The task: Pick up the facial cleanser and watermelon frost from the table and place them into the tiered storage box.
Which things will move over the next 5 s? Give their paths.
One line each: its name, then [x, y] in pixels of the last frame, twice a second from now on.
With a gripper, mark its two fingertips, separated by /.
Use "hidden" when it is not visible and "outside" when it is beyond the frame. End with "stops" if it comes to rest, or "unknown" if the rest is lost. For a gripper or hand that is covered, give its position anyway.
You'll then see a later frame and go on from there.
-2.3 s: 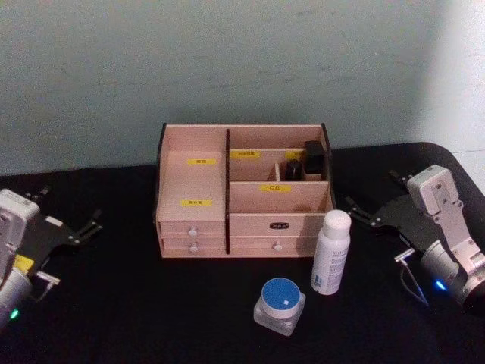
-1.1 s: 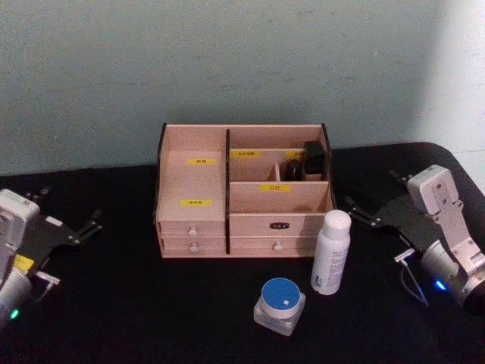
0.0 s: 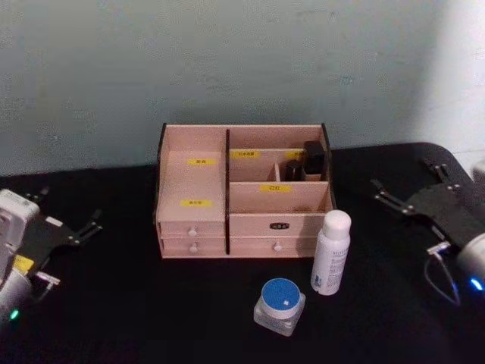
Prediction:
white cylindrical bottle: [331, 253] [331, 253] [331, 253] [331, 253] [331, 253] [331, 253] [331, 253] [331, 253] [332, 252] [330, 251] [323, 221]
robot's right gripper: [378, 182]/[424, 160] [360, 206]/[401, 176] [339, 239]/[375, 208] [326, 251]/[361, 223] [320, 253]/[353, 226] [315, 255]/[349, 229] [314, 254]/[347, 227] [314, 254]/[348, 227] [320, 248]/[341, 231] [319, 247]/[339, 231] [314, 225]/[333, 207]

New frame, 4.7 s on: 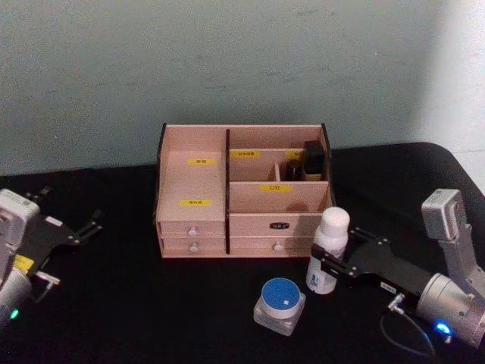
white cylindrical bottle: [328, 251] [319, 202] [298, 173] [276, 144] [267, 142] [262, 148] [263, 158] stops
robot's right gripper: [317, 247]/[336, 230] [307, 195]/[326, 178] [280, 147]/[301, 131] [261, 134]/[283, 119] [252, 135]/[273, 120] [248, 143]/[269, 128] [251, 157]/[270, 142] [252, 160]/[272, 146] [249, 162]/[275, 143] [246, 165]/[279, 141] [264, 156]/[299, 132]

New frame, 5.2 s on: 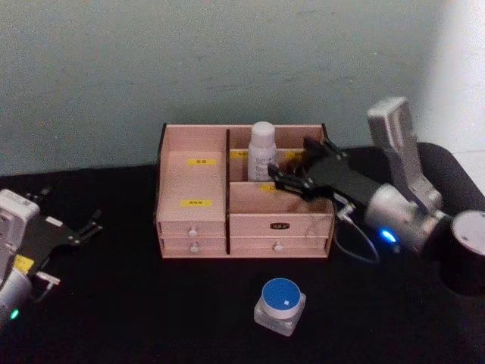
robot's right gripper: [273, 169]/[308, 143] [282, 231]/[311, 196] [278, 298]/[298, 253] [277, 315]/[296, 269] [275, 320]/[294, 275] [274, 315]/[294, 273] [272, 316]/[292, 274] [270, 318]/[290, 277] stops

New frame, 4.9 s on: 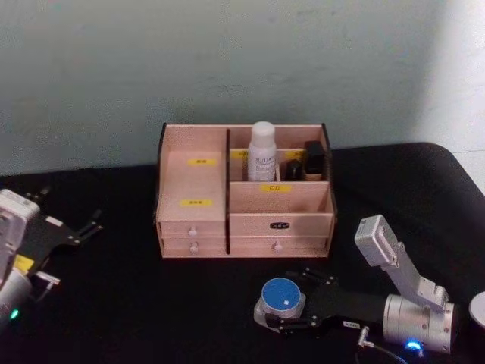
clear jar with blue lid: [280, 307] [278, 308] [278, 308] [277, 307] [274, 294] [258, 258] [231, 219] [208, 194] [197, 178] stops
robot's right gripper: [269, 317]/[288, 277] [270, 311]/[285, 282] [270, 311]/[284, 282] [270, 312]/[284, 282] [268, 299]/[282, 269] [252, 264]/[268, 234] [222, 218]/[240, 189] [194, 192]/[213, 166] [186, 178]/[205, 155] [185, 174]/[205, 153] [185, 173]/[205, 152]

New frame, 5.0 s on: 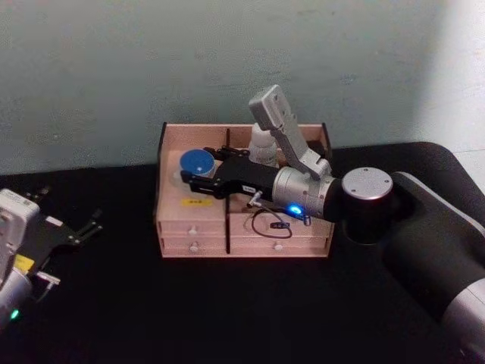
robot's right gripper: [185, 173]/[205, 152] [182, 178]/[210, 149] [186, 173]/[215, 142] [233, 197]/[262, 162] [328, 166]/[367, 141] [364, 160]/[408, 146] [354, 182]/[396, 167] stops

